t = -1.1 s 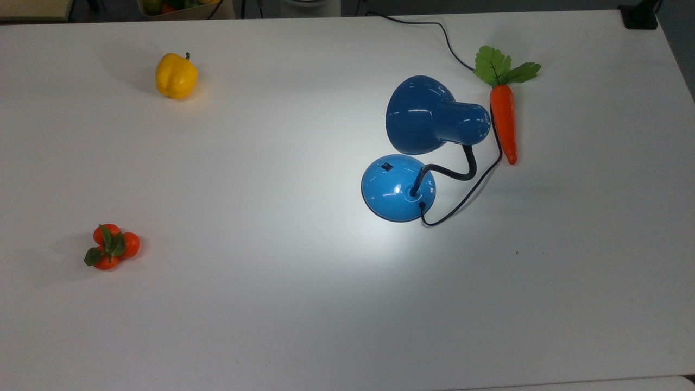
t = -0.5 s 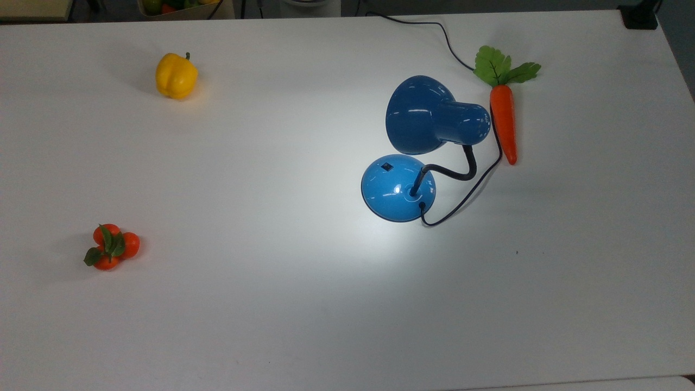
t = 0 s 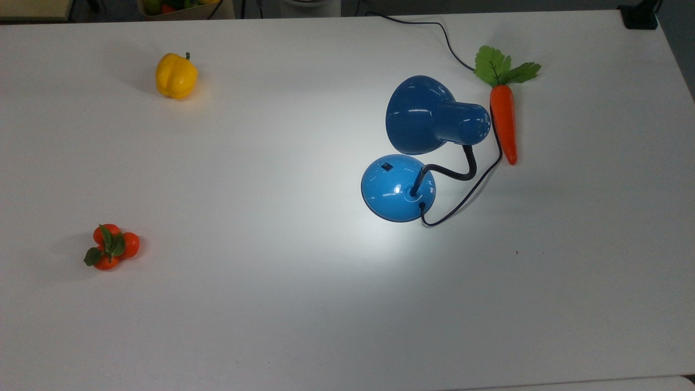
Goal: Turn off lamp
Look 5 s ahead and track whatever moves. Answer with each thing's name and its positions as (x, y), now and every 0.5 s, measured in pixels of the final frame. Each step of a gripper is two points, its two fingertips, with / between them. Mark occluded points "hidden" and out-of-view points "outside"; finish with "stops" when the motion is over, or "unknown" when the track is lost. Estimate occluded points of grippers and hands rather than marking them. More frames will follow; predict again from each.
gripper: (201, 1)/(260, 5) (212, 6)/(249, 9) (231, 10)/(231, 10) (278, 57)/(279, 57) (335, 106)/(336, 106) (353, 125)/(353, 125) (366, 143)/(367, 143) (380, 160)/(381, 160) stops

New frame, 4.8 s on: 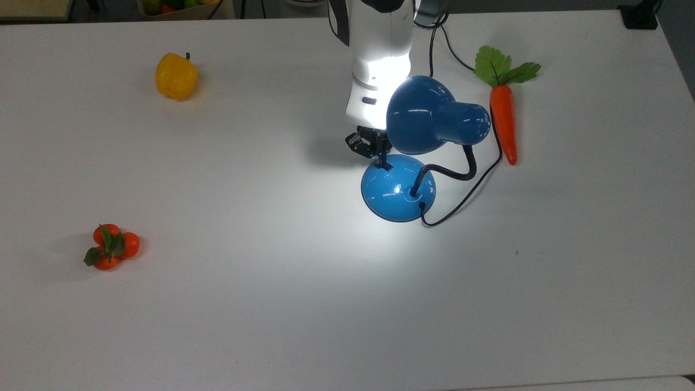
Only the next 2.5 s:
gripper: (380, 164)/(381, 164) (379, 162)/(379, 162) (359, 143)/(359, 143) (302, 105)/(303, 105) (252, 42)/(262, 43) (211, 16)/(263, 24)

